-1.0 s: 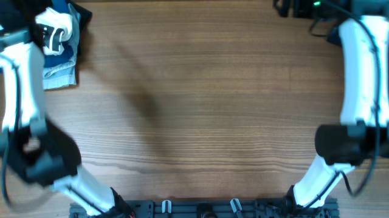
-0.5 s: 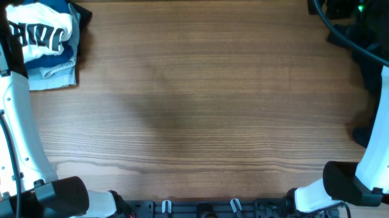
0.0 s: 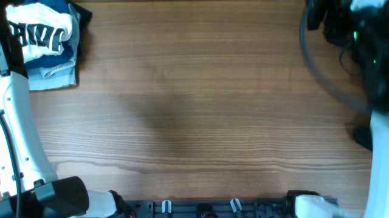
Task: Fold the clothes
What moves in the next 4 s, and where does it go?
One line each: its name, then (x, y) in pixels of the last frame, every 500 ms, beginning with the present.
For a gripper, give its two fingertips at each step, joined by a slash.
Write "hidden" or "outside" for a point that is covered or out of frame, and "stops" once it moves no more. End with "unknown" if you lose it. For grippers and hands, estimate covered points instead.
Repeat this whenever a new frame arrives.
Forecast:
robot's left gripper: outside outside outside outside outside (30, 45)/(74, 36) (87, 105)/(121, 103) (102, 115)/(134, 116) (101, 115)/(134, 116)
robot's right gripper: outside (283, 98)/(316, 97) (278, 111)/(309, 110) stops

